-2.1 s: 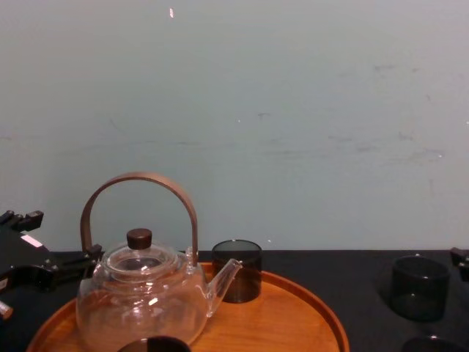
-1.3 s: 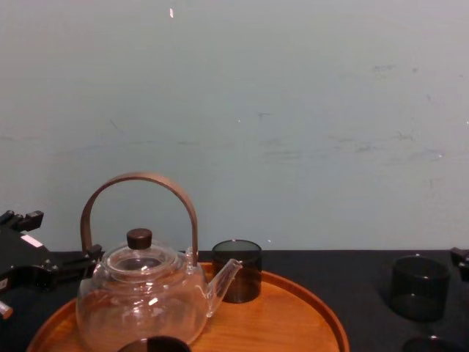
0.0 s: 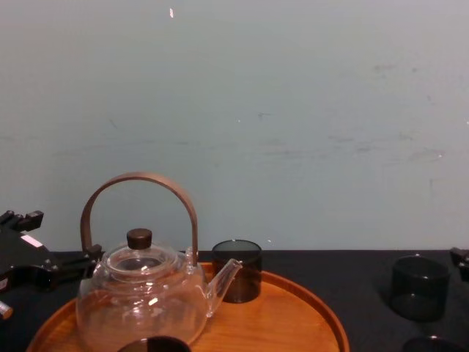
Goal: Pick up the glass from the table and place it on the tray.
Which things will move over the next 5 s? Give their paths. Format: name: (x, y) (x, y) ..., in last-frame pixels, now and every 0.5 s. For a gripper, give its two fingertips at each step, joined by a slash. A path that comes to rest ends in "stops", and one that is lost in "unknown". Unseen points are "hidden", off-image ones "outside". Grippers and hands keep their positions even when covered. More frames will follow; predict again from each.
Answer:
smoky glass cup: (435, 348) (435, 348) (435, 348) (435, 348) (435, 348) (435, 348) (433, 348) (431, 348) (431, 348) (430, 348) (425, 347)
right gripper: (455, 256)/(468, 235) (464, 270)/(468, 247) (456, 302)/(468, 275) (436, 326)/(468, 297) (420, 346)/(468, 311) (408, 351)/(461, 337) (400, 351)/(454, 351) (395, 351)/(450, 351) (392, 351)/(446, 351) (391, 351)/(440, 351) (388, 351)/(435, 351)

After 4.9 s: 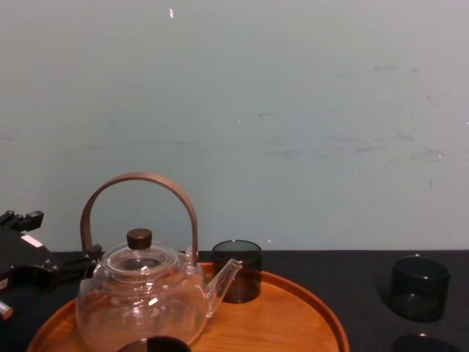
smoky glass cup: (426, 348) (424, 347) (423, 346) (403, 335) (350, 307) (303, 304) (278, 321) (264, 337) (254, 342) (249, 344) (251, 345)
right gripper: (388, 351)/(435, 351) (386, 351)/(433, 351) (384, 351)/(432, 351) (363, 351)/(410, 324) (316, 331)/(361, 293) (270, 330)/(315, 290) (245, 351)/(291, 306) (231, 351)/(277, 330) (221, 351)/(268, 340) (216, 351)/(263, 344) (219, 351)/(268, 343)

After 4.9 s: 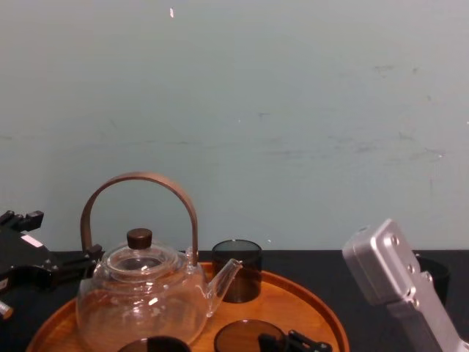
right gripper: (215, 351)/(265, 342) (234, 351)/(283, 347) (253, 351)/(302, 351) (310, 351)/(360, 341) (377, 351)/(427, 327) (419, 340)/(465, 310) (426, 319)/(468, 293) (420, 308)/(464, 287) (406, 305)/(455, 287) (392, 300)/(442, 282) (384, 297)/(432, 279)

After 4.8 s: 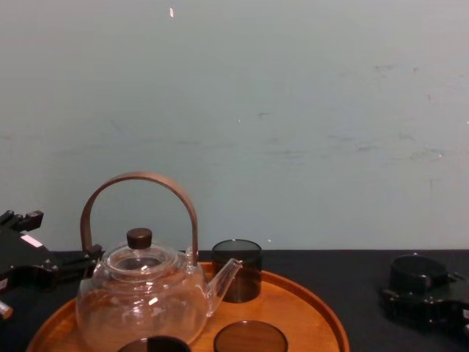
smoky glass cup: (417, 287) (416, 286) (414, 285) (394, 276) (359, 269) (333, 267) (310, 268) (294, 281) (283, 294) (278, 300) (276, 302)
right gripper: (384, 297)/(434, 279) (384, 297)/(430, 279) (385, 296)/(426, 279) (367, 290)/(406, 271) (333, 287)/(373, 266) (305, 284)/(346, 263) (283, 287)/(324, 265) (268, 300)/(309, 277) (258, 313)/(299, 289) (252, 321)/(294, 294) (248, 325)/(292, 296)

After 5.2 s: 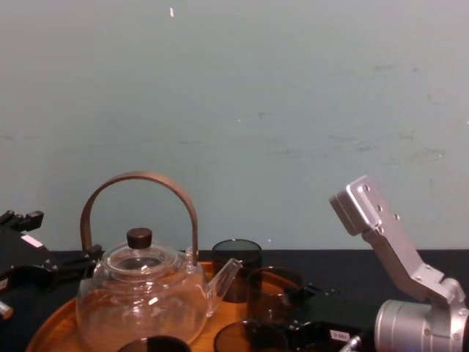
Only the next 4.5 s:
right gripper: (247, 326)/(292, 296) (259, 331)/(305, 297) (270, 335)/(319, 298) (278, 339)/(326, 300) (299, 332)/(342, 295) (336, 313)/(379, 279) (372, 290)/(417, 262) (397, 277)/(445, 253) (405, 276)/(453, 254) (405, 276)/(454, 254)

